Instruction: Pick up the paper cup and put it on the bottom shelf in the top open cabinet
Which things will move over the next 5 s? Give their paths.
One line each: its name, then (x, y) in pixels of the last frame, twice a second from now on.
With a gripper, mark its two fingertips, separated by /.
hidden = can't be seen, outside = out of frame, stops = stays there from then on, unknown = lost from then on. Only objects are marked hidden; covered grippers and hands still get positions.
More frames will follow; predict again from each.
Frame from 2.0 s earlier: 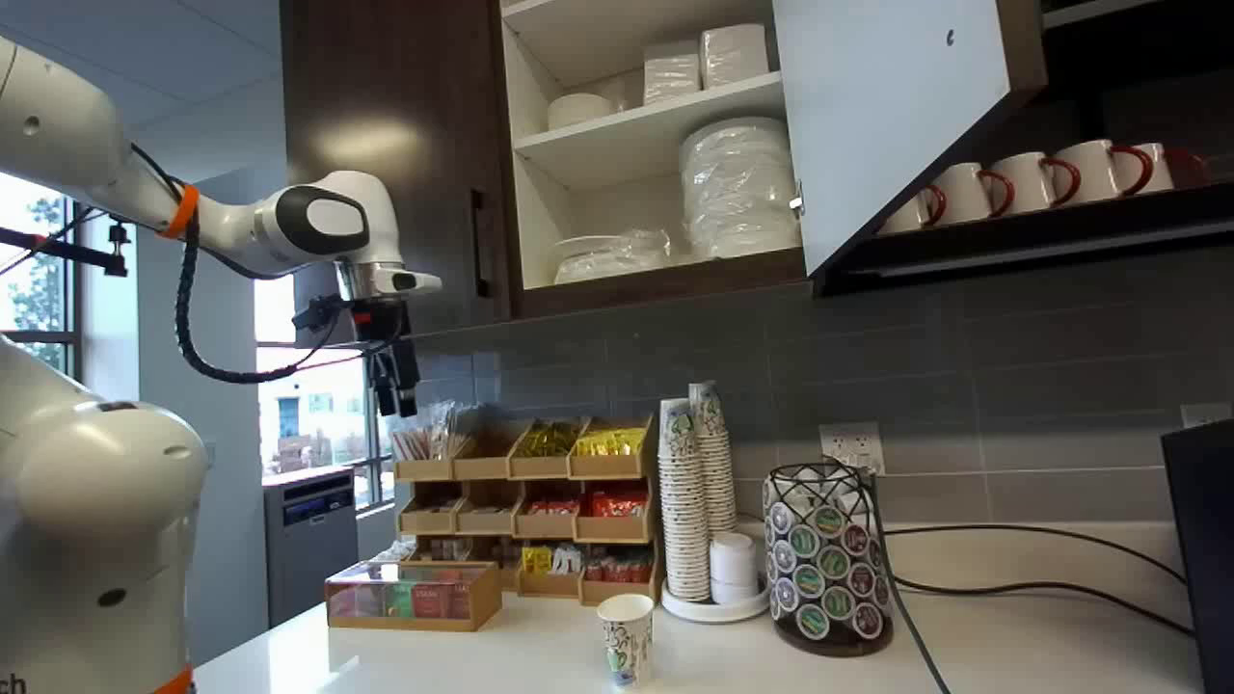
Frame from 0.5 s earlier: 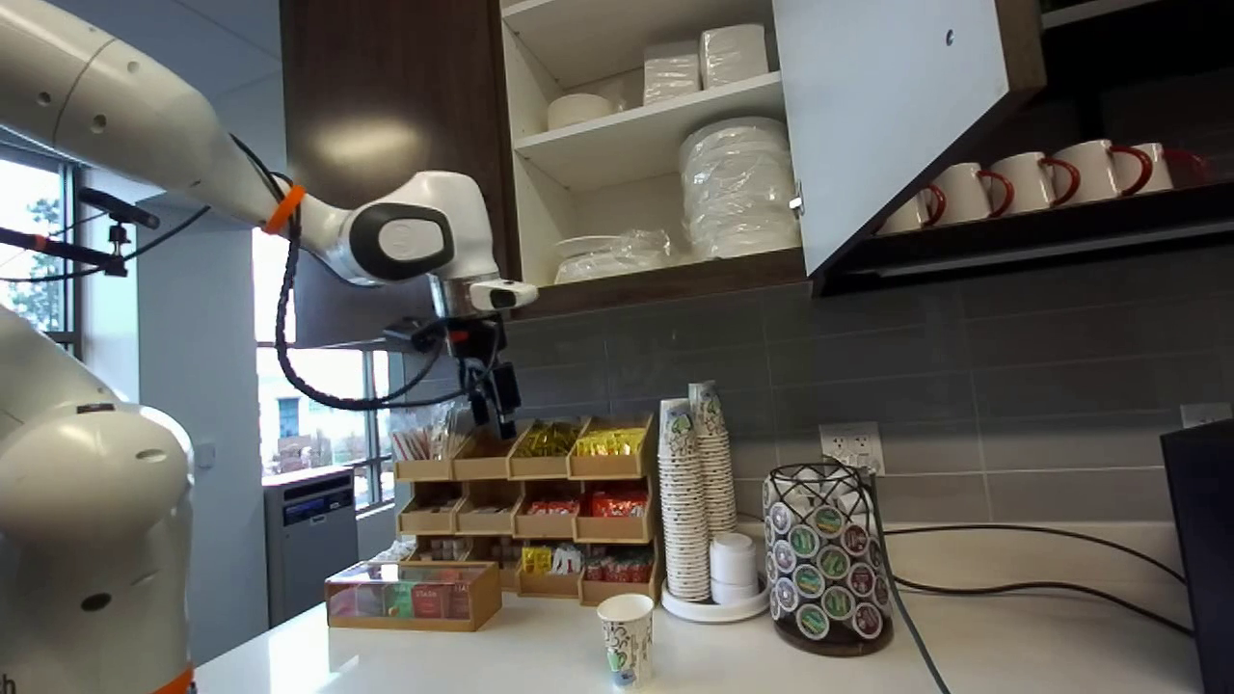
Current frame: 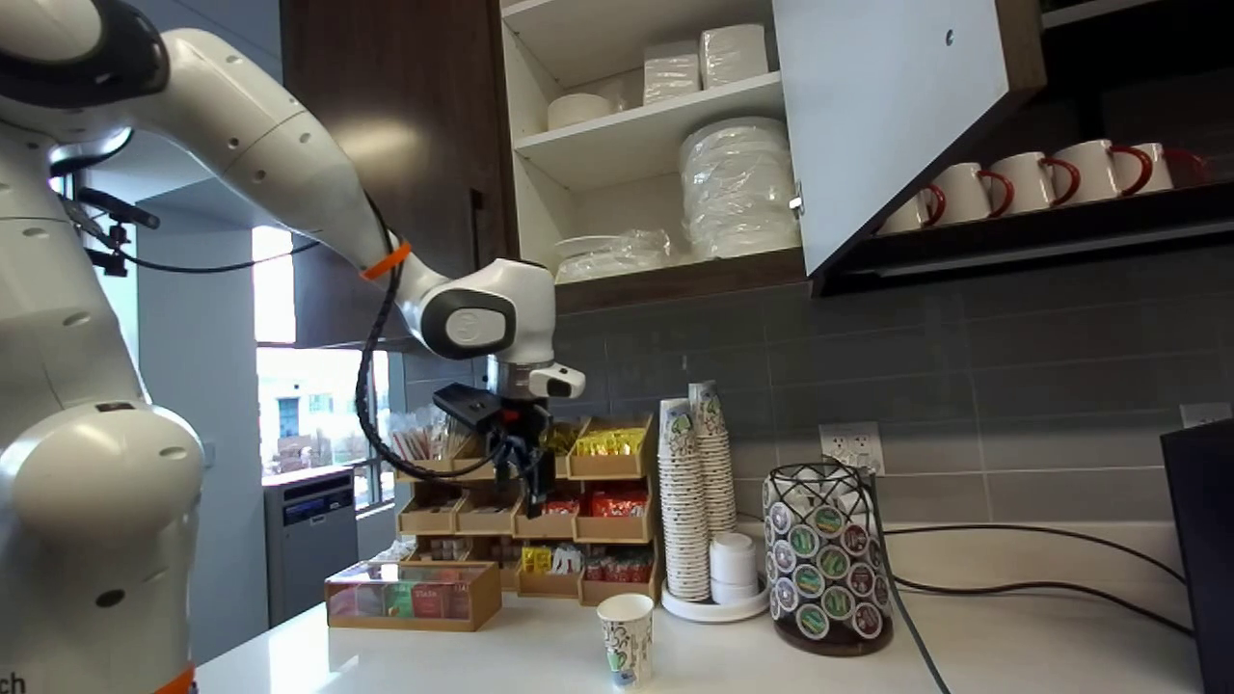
patterned paper cup: (627, 638) (627, 638) (627, 638) (627, 638) (627, 638) (627, 638) (626, 628) (624, 603) (615, 549) (603, 520) (625, 484)
gripper: (534, 516)/(503, 493) (539, 516)/(508, 493) (589, 531)/(560, 506) (627, 575)/(594, 550) (638, 609)/(604, 582) (654, 642)/(619, 614) (646, 654)/(632, 641) (647, 615)/(645, 614) (631, 537)/(629, 536) (617, 508)/(616, 508) (639, 471)/(637, 470)

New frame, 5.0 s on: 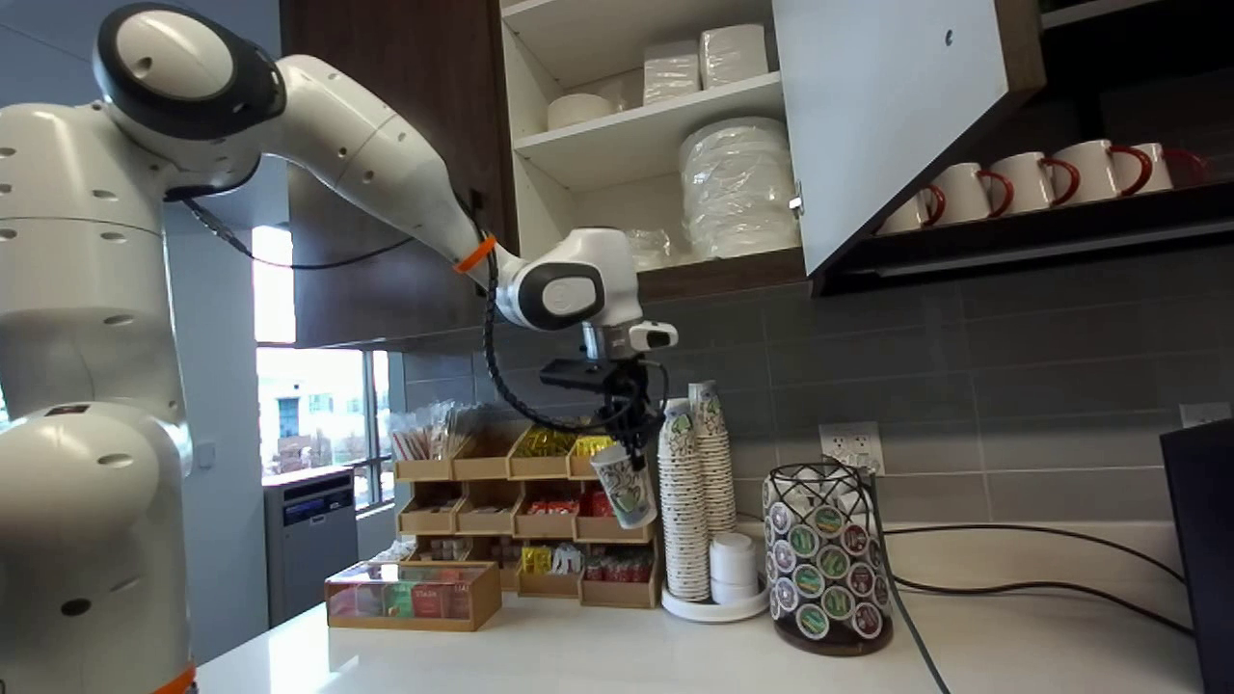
patterned paper cup: (625, 484) (631, 370) (633, 309) (631, 280) (625, 226) (629, 211) (636, 226) (642, 231) (646, 231) stops
gripper: (639, 471)/(637, 470) (644, 343)/(642, 343) (642, 280)/(641, 281) (642, 261)/(640, 261) (630, 197)/(628, 198) (637, 185)/(635, 186) (647, 209)/(645, 209) (655, 213)/(653, 213) stops

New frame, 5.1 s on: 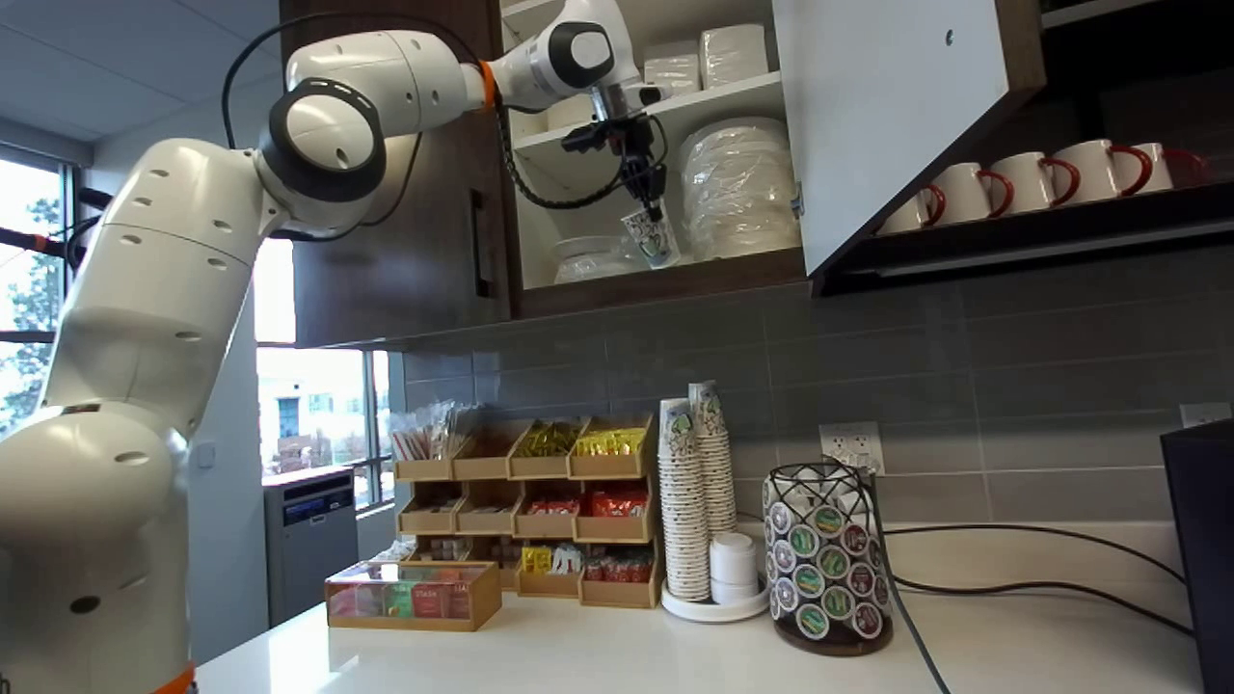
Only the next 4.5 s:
gripper: (659, 220)/(657, 220) (668, 225)/(652, 223) (673, 228)/(651, 224) (679, 235)/(657, 231) (680, 230)/(664, 226) (687, 213)/(665, 208) (690, 190)/(665, 186) (675, 147)/(644, 149) (656, 132)/(621, 139) (636, 148)/(598, 155)

